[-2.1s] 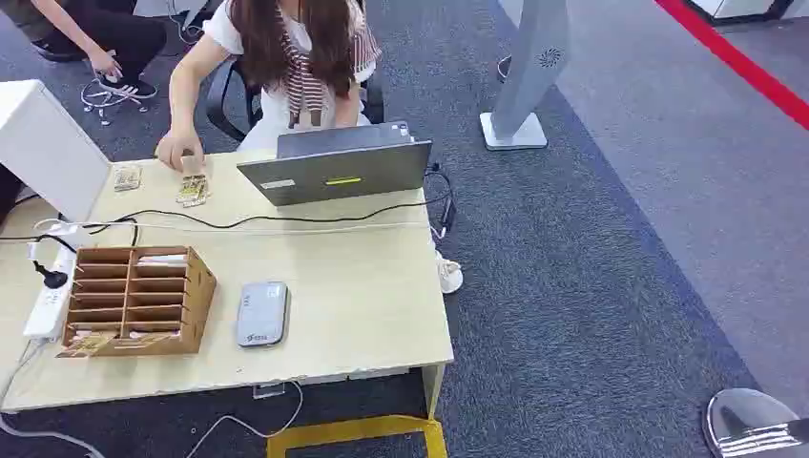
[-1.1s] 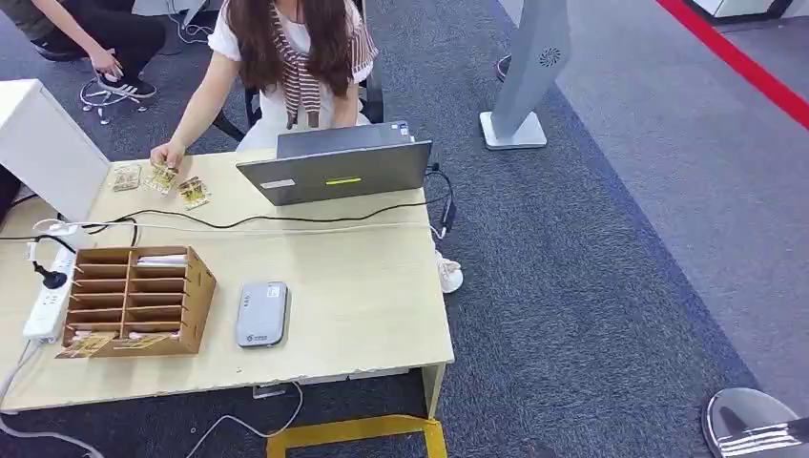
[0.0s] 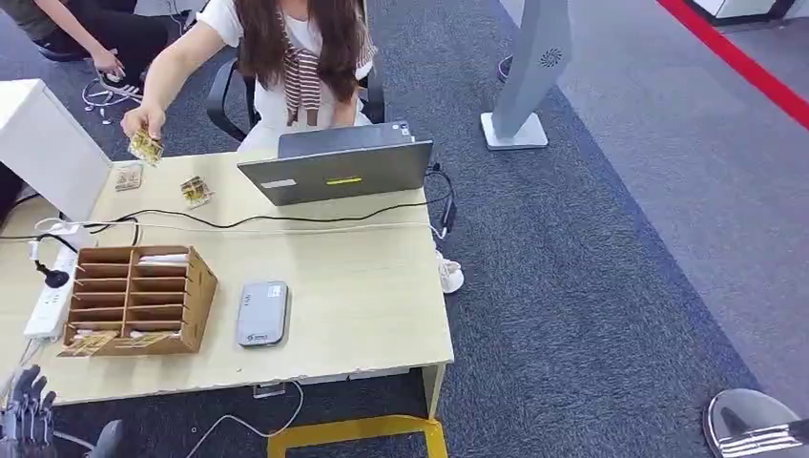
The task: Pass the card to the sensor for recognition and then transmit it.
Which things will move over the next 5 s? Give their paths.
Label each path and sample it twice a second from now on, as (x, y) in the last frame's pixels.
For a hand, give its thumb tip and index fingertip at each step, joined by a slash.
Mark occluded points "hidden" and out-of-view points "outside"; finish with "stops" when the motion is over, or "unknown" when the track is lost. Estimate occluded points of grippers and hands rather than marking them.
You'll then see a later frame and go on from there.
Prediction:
yellow printed card: (145, 148) (142, 183) (135, 202) (94, 201) (59, 188) (62, 183) (112, 209) (201, 244) (255, 272) (252, 285) (248, 290)
five-fingered robot hand: (116, 424)/(51, 395) (123, 350)/(42, 313) (116, 281)/(35, 224) (76, 231)/(15, 179) (54, 204)/(21, 174) (54, 191)/(44, 174) (106, 216)/(93, 197) (197, 251)/(191, 232) (251, 278)/(249, 259) (249, 290)/(247, 269) (246, 295)/(245, 273)
seated woman's hand: (154, 135)/(138, 137) (155, 170)/(148, 174) (144, 189)/(150, 195) (101, 187)/(110, 195) (71, 173)/(81, 182) (123, 154)/(132, 163) (206, 132)/(214, 143) outside outside outside outside

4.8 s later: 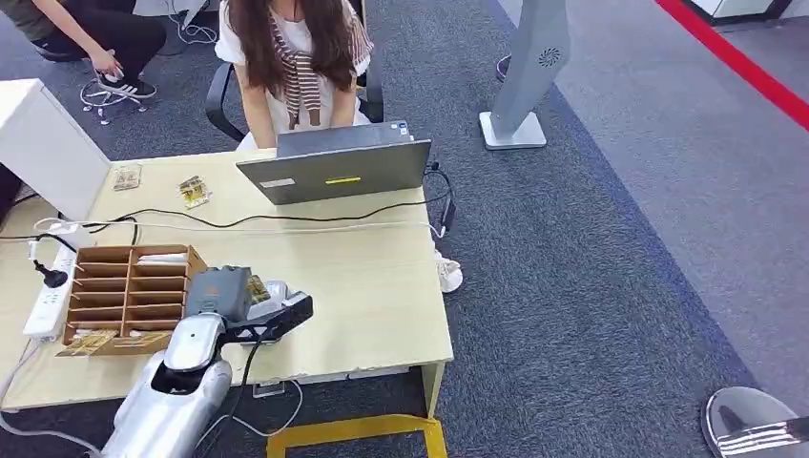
yellow printed card: (249, 288) (247, 286) (241, 258) (208, 199) (147, 147) (128, 131) (172, 170) (185, 194) stops
five-fingered robot hand: (247, 294)/(245, 272) (244, 291)/(243, 269) (238, 264)/(236, 242) (204, 209)/(199, 184) (140, 157)/(135, 131) (104, 134)/(92, 91) (110, 154)/(81, 72) (164, 232)/(118, 149) (161, 366)/(115, 296) (137, 371)/(89, 304) (137, 367)/(92, 300)
seated woman's hand: outside outside outside (218, 98)/(221, 115) (153, 105)/(155, 121) (130, 123)/(129, 136) (172, 158)/(162, 167) (183, 183)/(171, 189) stops

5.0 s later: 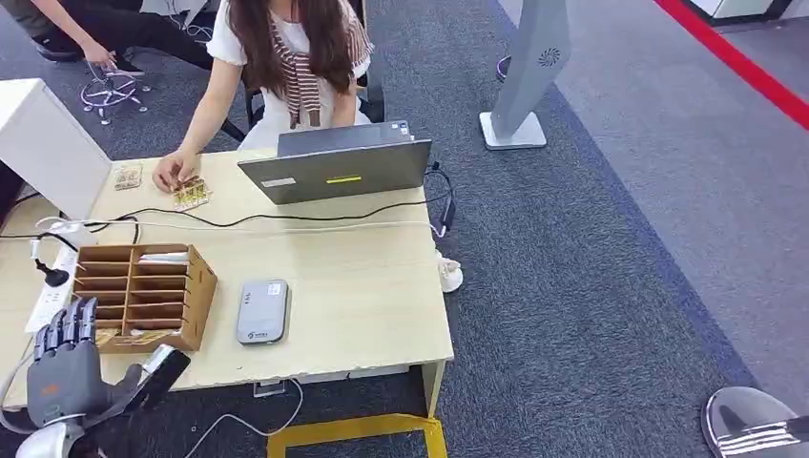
yellow printed card: (144, 340) (144, 340) (144, 340) (144, 340) (144, 339) (143, 335) (141, 329) (141, 310) (127, 275) (104, 235) (81, 194)
five-fingered robot hand: (137, 367)/(92, 300) (138, 364)/(97, 297) (140, 360)/(102, 294) (141, 356)/(108, 296) (140, 350)/(116, 306) (133, 343)/(121, 318) (125, 336)/(120, 319) (120, 316)/(114, 299) (106, 281)/(99, 264) (86, 242)/(79, 222) (66, 203)/(58, 180)
seated woman's hand: (182, 178)/(174, 189) (182, 178)/(174, 189) (182, 178)/(173, 189) (182, 178)/(173, 189) (182, 178)/(173, 189) (181, 178)/(173, 189) (181, 178)/(174, 188) (150, 158)/(152, 171) (121, 152)/(126, 167) (108, 166)/(108, 180) (95, 179)/(90, 192)

